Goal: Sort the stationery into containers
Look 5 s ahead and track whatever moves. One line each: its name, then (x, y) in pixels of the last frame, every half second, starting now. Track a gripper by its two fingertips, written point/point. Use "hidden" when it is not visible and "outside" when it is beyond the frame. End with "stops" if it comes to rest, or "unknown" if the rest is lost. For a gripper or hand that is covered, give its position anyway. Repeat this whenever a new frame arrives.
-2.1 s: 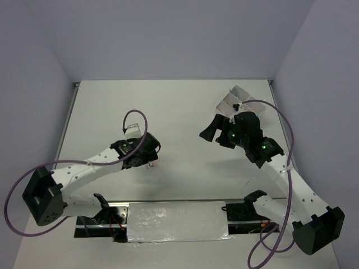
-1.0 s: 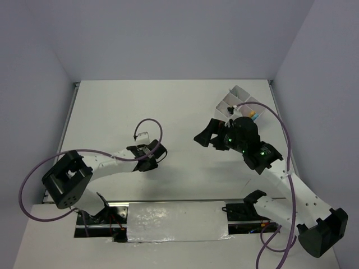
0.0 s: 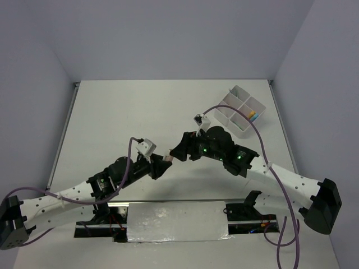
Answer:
small pink and white stapler: (167, 159) (168, 160) (173, 156) (191, 130) (214, 98) (230, 98) (212, 122) (211, 124) (255, 96) (261, 95) hidden
robot's left gripper: (167, 158)/(172, 163) (169, 161)/(174, 166) (164, 156)/(174, 166) (150, 148)/(168, 154) (131, 156)/(149, 162) (135, 159)/(153, 168) (134, 158)/(150, 168) stops
robot's right gripper: (170, 152)/(180, 150) (167, 154)/(173, 152) (166, 154)/(171, 153) (191, 120)/(195, 121) (215, 93)/(220, 96) (233, 88)/(237, 91) (212, 109)/(214, 110) (211, 116)/(217, 118) (263, 83)/(267, 88) (272, 85)/(275, 90) (267, 96)/(270, 100)

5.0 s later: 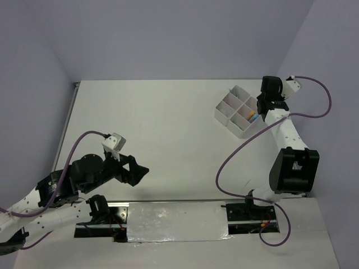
robot's left gripper: (133, 159)/(149, 168) (132, 160)/(148, 169) (132, 160)/(147, 169) (132, 160)/(148, 169) (133, 161)/(148, 170) (133, 161)/(148, 171) (133, 161)/(148, 171) (132, 161)/(147, 172) (129, 157)/(147, 164) (106, 126)/(128, 122) (90, 129)/(113, 124)
robot's right gripper: (267, 98)/(270, 102) (267, 101)/(270, 105) (265, 100)/(268, 105) (263, 101)/(267, 105) (262, 99)/(267, 105) (262, 96)/(267, 102) (259, 102)/(264, 108) (257, 101)/(263, 108) (242, 83)/(253, 94) (210, 112)/(225, 118) (210, 126)/(230, 130)

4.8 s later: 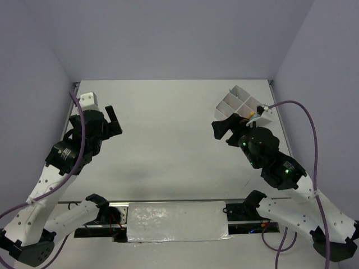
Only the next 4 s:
robot's left gripper: (94, 127)/(116, 121) (90, 134)/(113, 128) (88, 136)/(110, 130) (90, 136)/(113, 132) (91, 136)/(114, 132) (81, 137)/(104, 131) (68, 146)/(90, 136) (71, 147)/(93, 138) (72, 146)/(94, 138)
robot's right gripper: (213, 122)/(230, 127) (211, 121)/(229, 126) (205, 114)/(223, 120) (217, 119)/(234, 127) (226, 109)/(241, 118) (239, 118)/(253, 126) (255, 128)/(268, 135) (252, 129)/(265, 136) (249, 128)/(263, 135)

